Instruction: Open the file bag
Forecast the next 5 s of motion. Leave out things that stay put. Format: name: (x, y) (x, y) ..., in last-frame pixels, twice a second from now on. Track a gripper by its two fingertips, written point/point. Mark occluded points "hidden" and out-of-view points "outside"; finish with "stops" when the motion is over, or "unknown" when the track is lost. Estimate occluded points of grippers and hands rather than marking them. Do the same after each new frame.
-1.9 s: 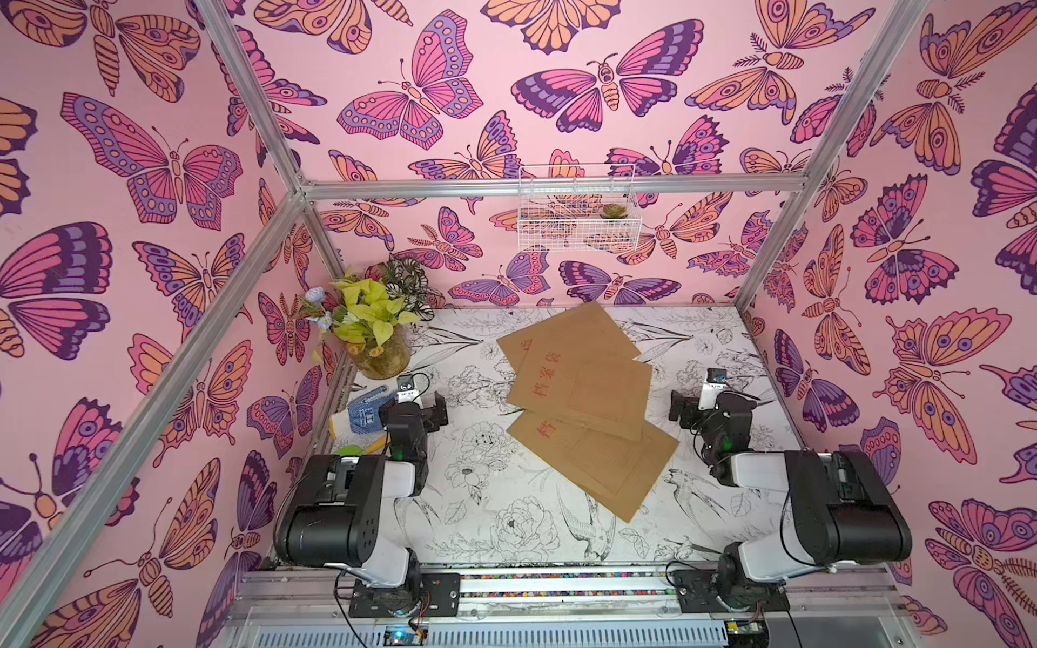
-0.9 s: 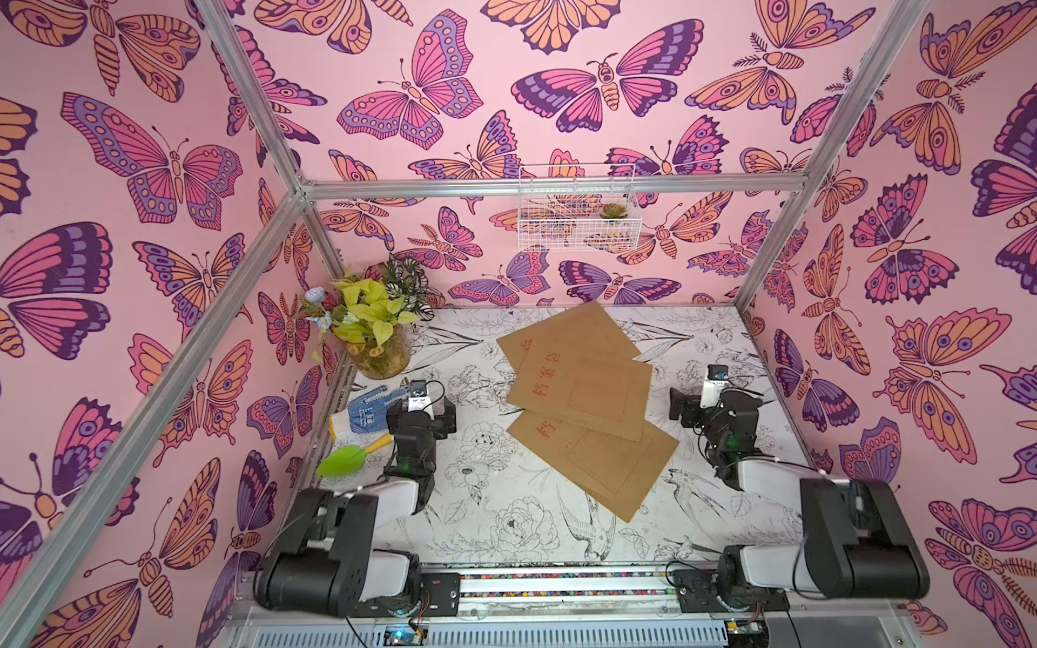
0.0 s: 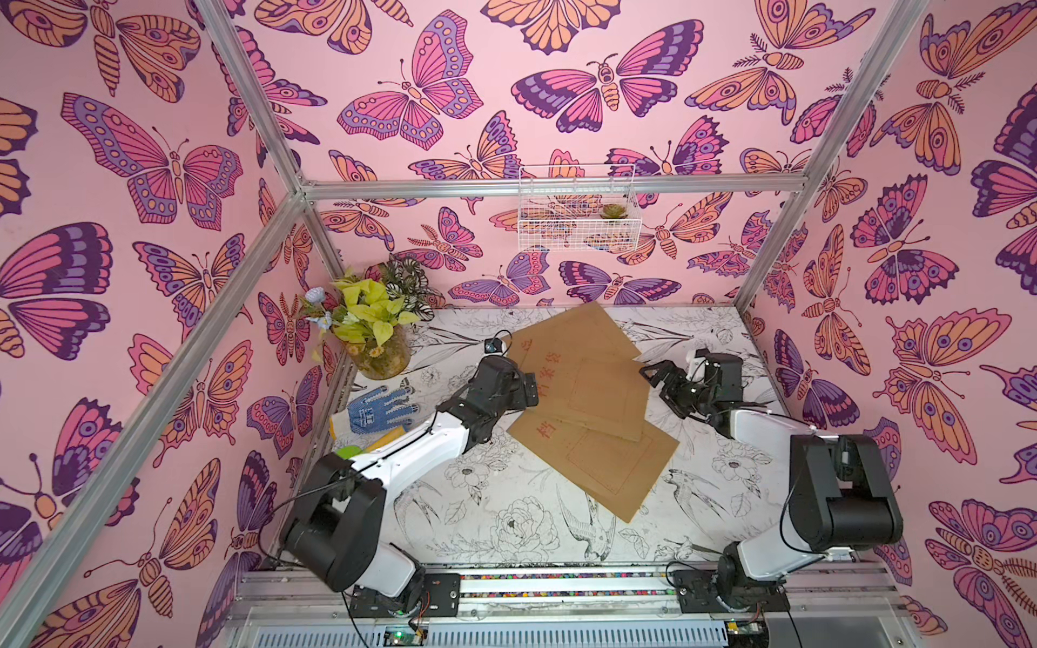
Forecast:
brown paper file bag: (583, 386) (583, 386) (583, 386) (585, 383) (586, 378) (586, 375) (578, 377) (576, 378) (577, 381) (547, 378) (531, 359)
robot's left gripper: (492, 382)/(532, 379) (533, 387)/(562, 383) (535, 400)/(562, 395) (535, 401)/(562, 396) (534, 401)/(561, 395) (507, 393)/(538, 376) (528, 424)/(548, 396) (544, 425)/(555, 399) (552, 405)/(555, 396) (539, 382)/(539, 382) (516, 359)/(516, 359)
robot's right gripper: (641, 370)/(660, 393) (638, 376)/(658, 397) (635, 390)/(652, 409) (631, 391)/(642, 407) (633, 396)/(635, 399) (635, 385)/(636, 386) (612, 391)/(612, 392) (612, 391)/(612, 392) (617, 396)/(617, 397) (627, 387)/(642, 412) (646, 363)/(679, 377)

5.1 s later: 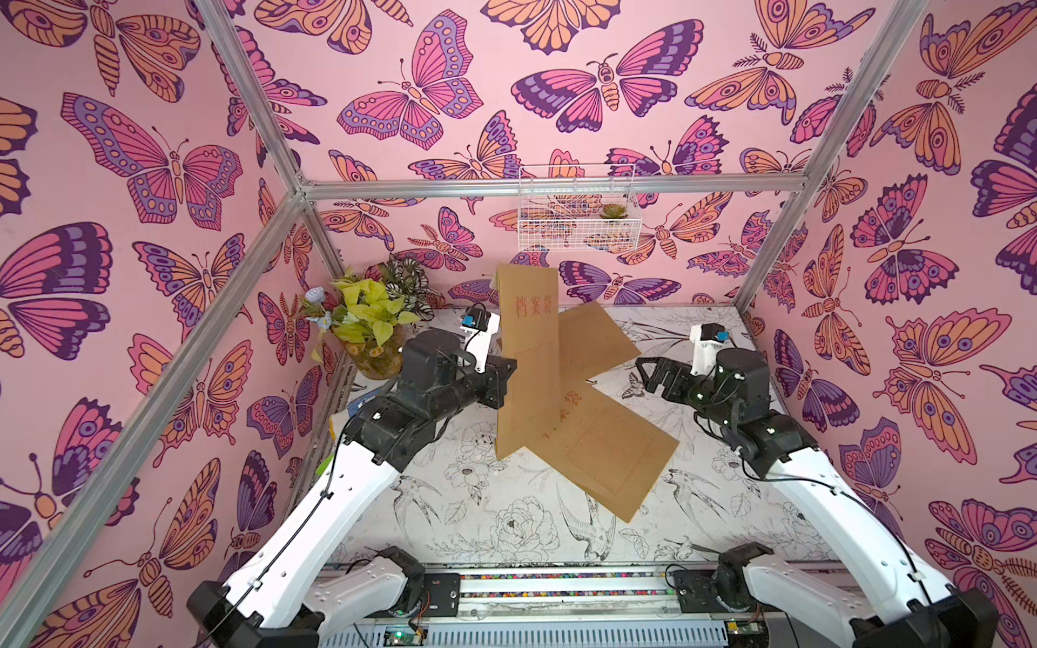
brown paper file bag: (528, 355) (553, 366) (566, 366) (569, 368) (579, 360) (616, 331) (632, 352) (632, 366) (626, 372) (622, 374) (602, 371)
robot's left gripper: (515, 362)/(515, 362) (529, 375)/(530, 375) (533, 383)/(534, 384) (532, 384)/(532, 385) (509, 362)/(529, 380) (462, 335)/(511, 355) (536, 347)/(581, 377) (580, 364)/(620, 398) (609, 376)/(637, 407) (618, 385)/(618, 385) (599, 380)/(600, 381)
robot's right gripper: (639, 361)/(672, 370) (616, 340)/(629, 336) (624, 332)/(622, 317) (635, 320)/(631, 310) (636, 317)/(636, 317) (653, 308)/(653, 308) (667, 327)/(668, 327) (665, 337)/(666, 338) (660, 339)/(661, 341) (658, 343)/(658, 345) (645, 318)/(670, 348)

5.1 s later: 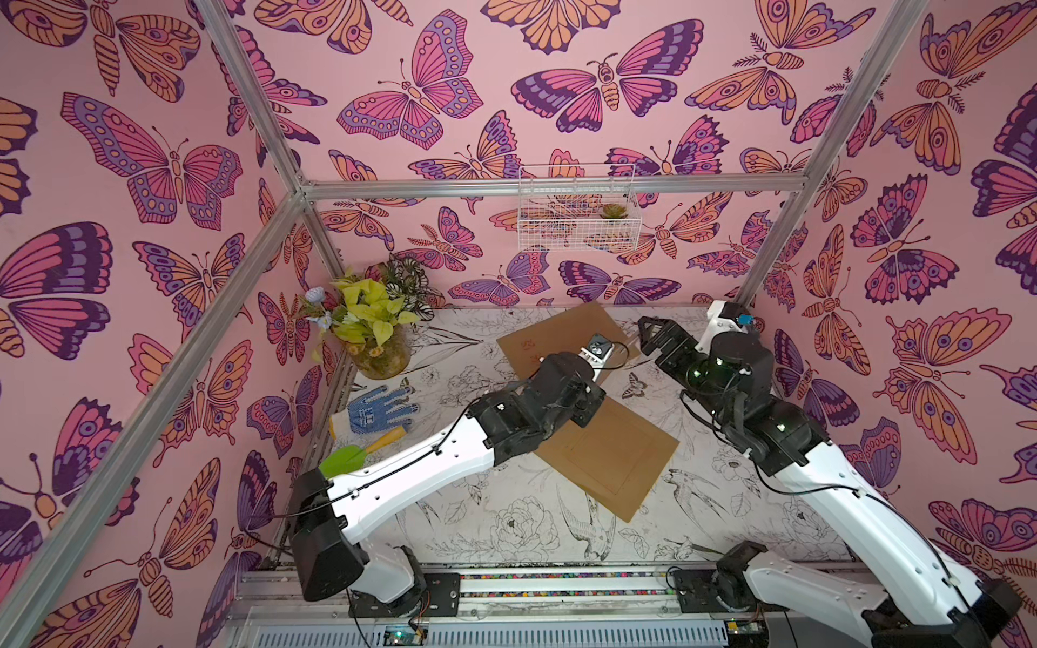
brown paper file bag: (596, 369) (559, 358) (551, 345) (563, 342) (572, 341) (571, 344) (567, 354) (552, 357) (539, 372) (534, 380) (530, 380)
robot's left gripper: (591, 376)/(592, 377) (541, 355)/(542, 356) (521, 346)/(522, 347) (527, 354)/(527, 355) (527, 347)/(528, 348) (514, 328)/(527, 339) (517, 317)/(523, 325) (515, 327)/(516, 328) (525, 334)/(526, 334) (529, 346)/(529, 346) (533, 347)/(534, 348)
robot's right gripper: (642, 320)/(670, 344) (635, 334)/(676, 330) (645, 321)/(662, 322) (645, 304)/(644, 304) (640, 305)/(636, 303) (643, 310)/(642, 310) (640, 321)/(640, 321) (639, 329)/(639, 320) (638, 337)/(650, 330) (608, 347)/(616, 344) (584, 343)/(589, 343)

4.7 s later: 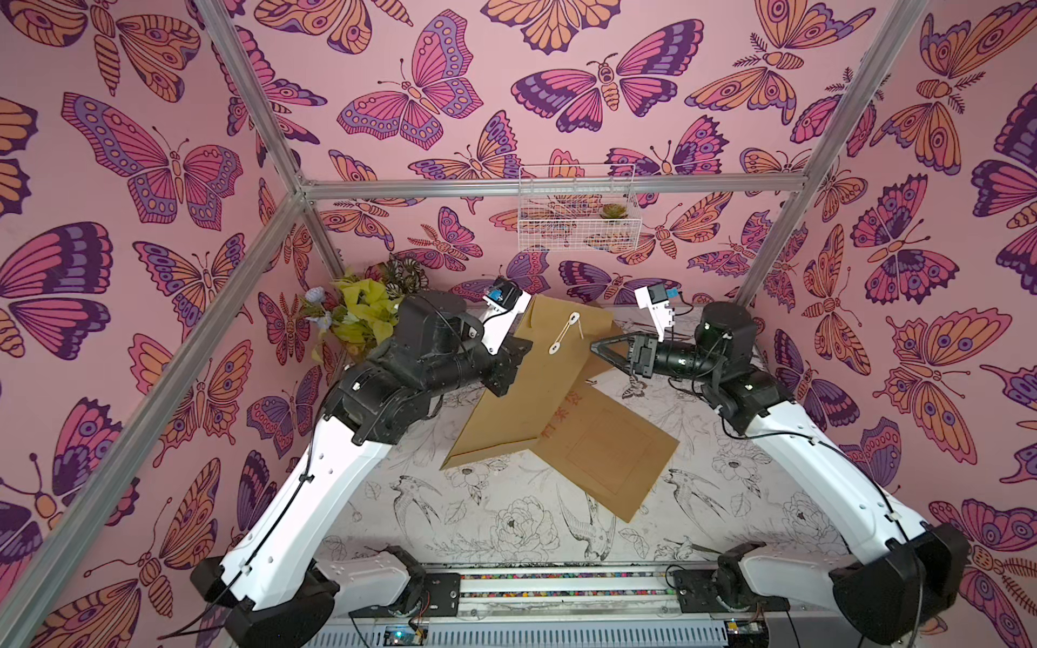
brown paper file bag: (530, 379) (531, 381) (531, 383) (532, 387) (533, 394) (537, 401) (544, 407) (546, 403) (547, 399) (556, 387) (564, 379)
robot's left gripper: (530, 344)/(531, 345) (536, 350)/(537, 351) (538, 353)/(538, 354) (536, 355)/(536, 356) (536, 361)/(537, 361) (540, 374)/(541, 374) (551, 375)/(551, 376) (553, 377)/(554, 377) (554, 368)/(554, 368) (550, 349)/(551, 349) (556, 347)/(556, 347)
robot's right gripper: (592, 346)/(599, 344) (581, 343)/(584, 343) (581, 343)/(582, 343) (585, 347)/(585, 347) (596, 352)/(596, 352) (603, 349)/(603, 349) (607, 345)/(608, 345) (604, 340)/(604, 340) (581, 360)/(581, 360) (587, 369)/(587, 369) (594, 365)/(594, 365)

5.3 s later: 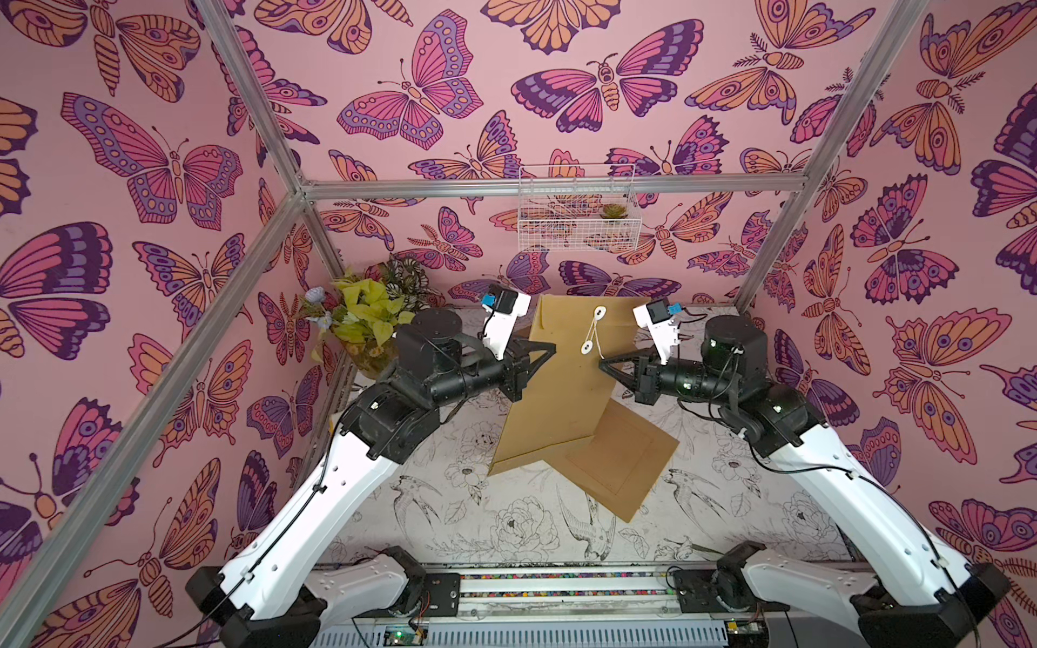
brown paper file bag: (565, 379) (566, 381) (567, 383) (567, 386) (566, 397) (565, 408) (564, 416) (564, 422) (565, 416) (566, 386) (569, 361)
robot's left gripper: (554, 347)/(555, 347) (555, 346)/(555, 347) (554, 351)/(555, 351) (555, 353)/(555, 353) (556, 364)/(557, 364) (558, 379)/(559, 380) (561, 385)/(562, 386) (565, 391)/(565, 392) (567, 395)/(568, 396) (572, 348)/(573, 349) (572, 336)/(573, 336)
robot's right gripper: (600, 364)/(600, 363) (602, 363)/(602, 362) (612, 359)/(613, 358) (630, 356)/(631, 355) (641, 354)/(642, 354) (650, 354)/(651, 354) (647, 349)/(648, 349) (651, 335)/(652, 335) (632, 328)/(633, 327) (627, 293)/(627, 293) (604, 300)/(605, 300)

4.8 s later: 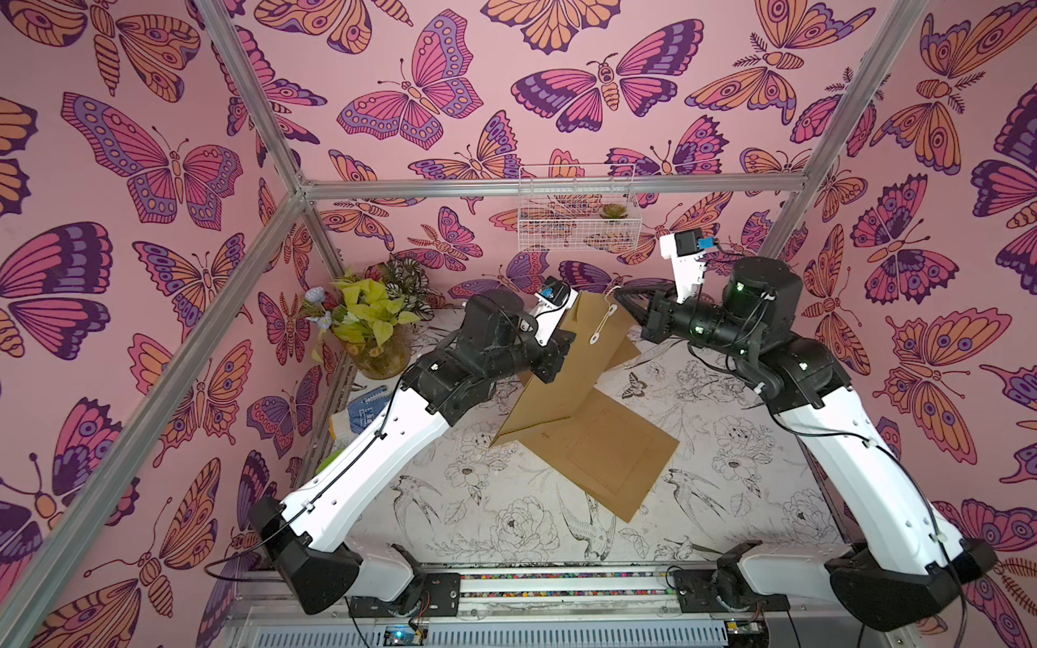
brown paper file bag: (565, 366) (575, 353) (581, 340) (584, 332) (585, 330) (585, 333) (585, 343) (586, 358) (587, 372) (587, 386) (590, 392)
robot's left gripper: (573, 335)/(574, 336) (574, 325)/(574, 325) (578, 317)/(578, 317) (574, 314)/(575, 314) (572, 313)/(573, 313) (571, 313)/(572, 313) (570, 319)/(570, 320) (575, 331)/(576, 332) (577, 345)/(577, 345) (582, 357)/(582, 357) (586, 363)/(587, 364)
robot's right gripper: (616, 292)/(616, 292) (597, 306)/(597, 306) (594, 325)/(594, 324) (590, 343)/(590, 343) (589, 355)/(589, 354) (601, 356)/(602, 356) (631, 347)/(632, 347) (648, 337)/(648, 337) (665, 334)/(666, 334) (687, 333)/(688, 333) (703, 337)/(704, 337)

